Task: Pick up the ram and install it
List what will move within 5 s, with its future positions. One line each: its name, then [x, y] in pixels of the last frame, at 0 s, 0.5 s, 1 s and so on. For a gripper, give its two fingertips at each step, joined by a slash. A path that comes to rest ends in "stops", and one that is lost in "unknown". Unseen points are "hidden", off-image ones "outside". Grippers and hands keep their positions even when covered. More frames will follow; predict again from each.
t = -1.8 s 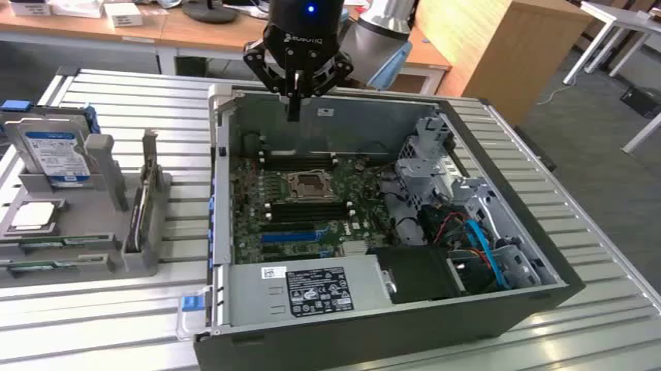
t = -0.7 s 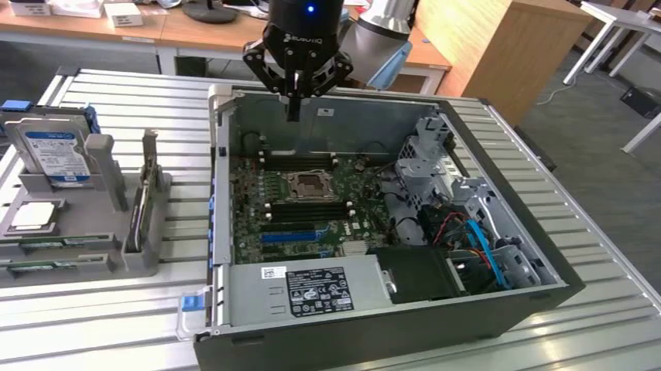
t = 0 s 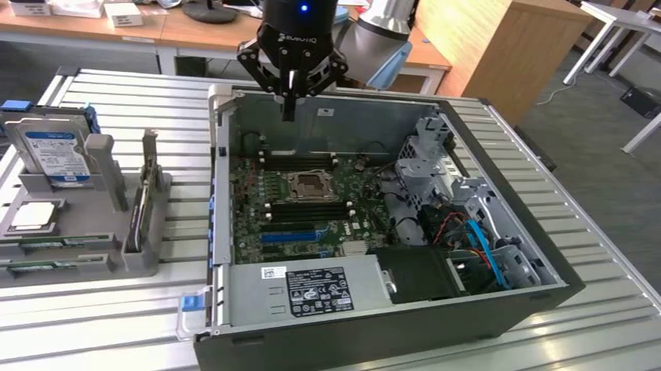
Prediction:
black robot gripper: [285, 120]/[291, 120] [281, 120]/[287, 120] [278, 119]/[283, 119] [274, 119]/[279, 119] [271, 119]/[276, 119] [267, 119]/[273, 119] [263, 118]/[268, 118] [257, 118]/[262, 118] [251, 118]/[256, 118] [244, 118]/[249, 118] [238, 118]/[243, 118]

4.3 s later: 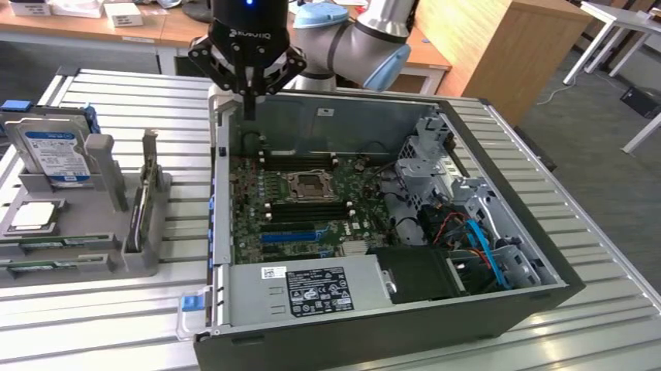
black robot gripper: [247, 118]/[252, 118] [240, 118]/[246, 118] [234, 118]/[239, 118] [227, 118]/[233, 118] [220, 118]/[226, 118] [213, 118]/[219, 118] [205, 118]/[211, 118] [197, 118]/[203, 118] [190, 118]/[196, 118] [181, 117]/[188, 117] [172, 117]/[179, 117]

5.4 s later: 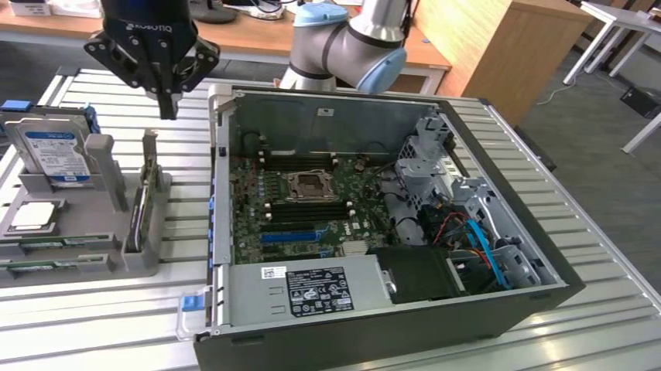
black robot gripper: [165, 117]/[171, 117] [154, 117]/[161, 117] [143, 117]/[150, 117] [133, 117]/[140, 117] [122, 116]/[129, 116] [114, 116]/[121, 116] [104, 116]/[111, 116] [93, 115]/[101, 115] [81, 115]/[89, 115] [70, 115]/[77, 115] [58, 114]/[65, 114]

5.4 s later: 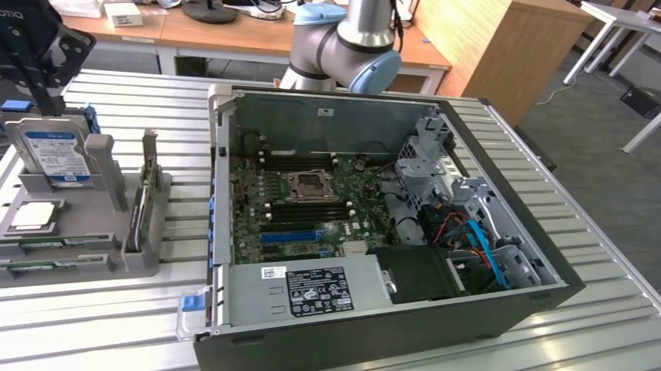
black robot gripper: [48, 114]/[55, 114] [34, 113]/[42, 113] [19, 112]/[27, 112] [15, 113]/[23, 113] [14, 113]/[21, 113] [12, 113]/[20, 113] [11, 113]/[18, 113] stops

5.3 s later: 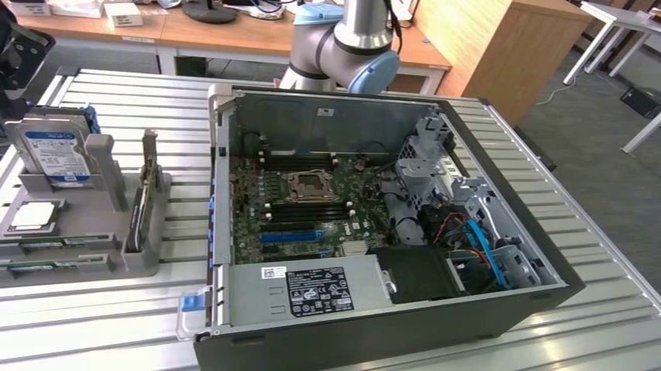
black robot gripper: [9, 118]/[17, 118] [9, 121]/[16, 121] [7, 123]/[15, 123] [6, 126]/[13, 126] [4, 129]/[12, 129] [2, 133]/[10, 133] [1, 136]/[8, 136] [0, 139]/[7, 139] [3, 141]/[10, 141] [9, 142]/[17, 142] [11, 142]/[18, 142]

